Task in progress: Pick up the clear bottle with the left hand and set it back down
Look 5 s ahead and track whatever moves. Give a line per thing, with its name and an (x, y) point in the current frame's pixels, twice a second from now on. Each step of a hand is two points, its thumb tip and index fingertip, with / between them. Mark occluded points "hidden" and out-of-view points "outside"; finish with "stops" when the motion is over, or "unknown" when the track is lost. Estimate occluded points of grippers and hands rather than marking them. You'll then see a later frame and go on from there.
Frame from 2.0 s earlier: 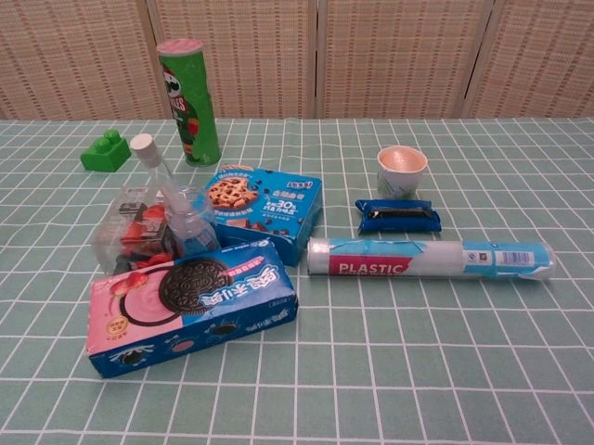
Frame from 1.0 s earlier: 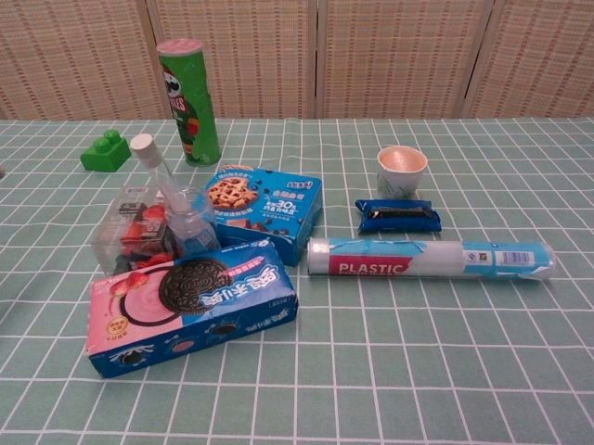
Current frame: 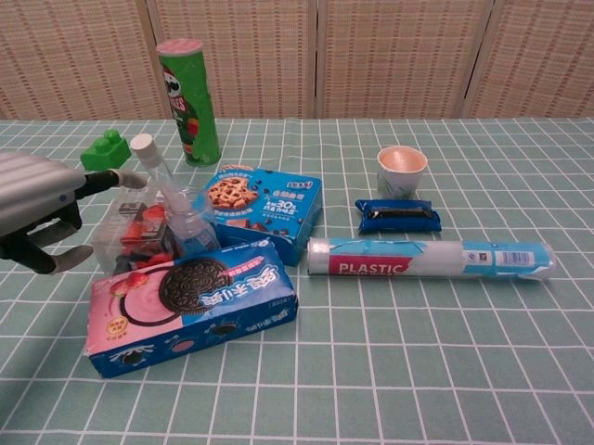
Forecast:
clear test tube with white stopper: (172, 193) (178, 192) (189, 191) (187, 191) (187, 191) (187, 191) (183, 187) (187, 180) (186, 126) (131, 70) (35, 70)
left robot hand: (93, 249)/(147, 183) (126, 239)/(180, 173) (144, 226)/(199, 159) (154, 246)/(198, 157) (190, 215)/(200, 168) (210, 187)/(204, 160) (207, 169)/(201, 161) (212, 159)/(205, 157) (207, 88)/(200, 87) (147, 0)/(137, 0) (63, 21)/(54, 15)

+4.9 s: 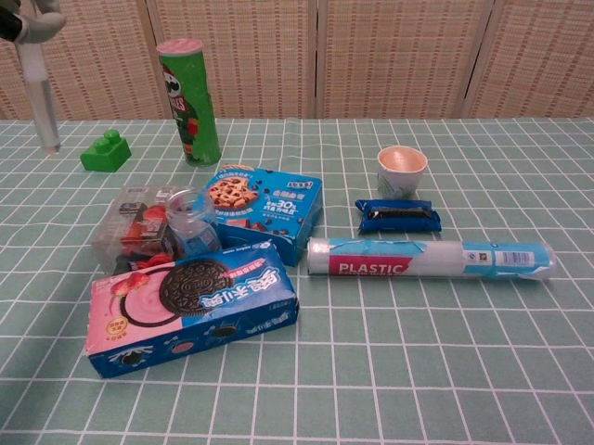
clear test tube with white stopper: (32, 65) (46, 93) (24, 96) (23, 94) (22, 84) (29, 81) (90, 85) (138, 96) (140, 104) (145, 132) (161, 160)
left robot hand: (65, 19)/(56, 13) (57, 29)/(47, 23) (41, 46)/(32, 39) (32, 40)/(23, 34) (31, 30)/(21, 24) (42, 27)/(32, 21) (95, 12)/(87, 7) (154, 34)/(146, 31) (156, 52)/(148, 48) (158, 84)/(150, 81) (179, 118)/(171, 116)

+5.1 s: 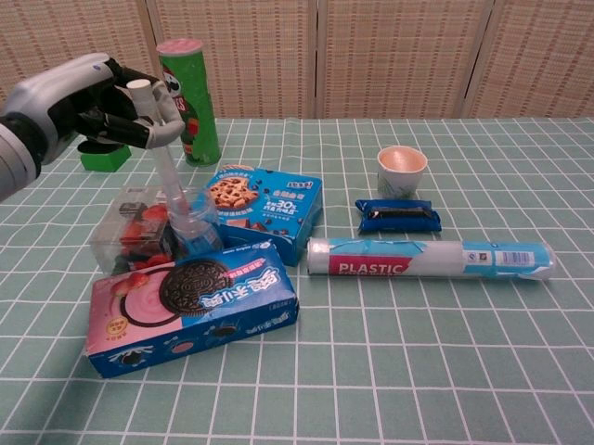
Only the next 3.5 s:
clear test tube with white stopper: (165, 165) (173, 172) (175, 179) (169, 187) stops
left robot hand: (184, 125)/(176, 123) (192, 137)/(185, 135) (195, 149)/(187, 146) (185, 180)/(184, 155) (142, 200)/(149, 155) (58, 198)/(70, 149) outside outside

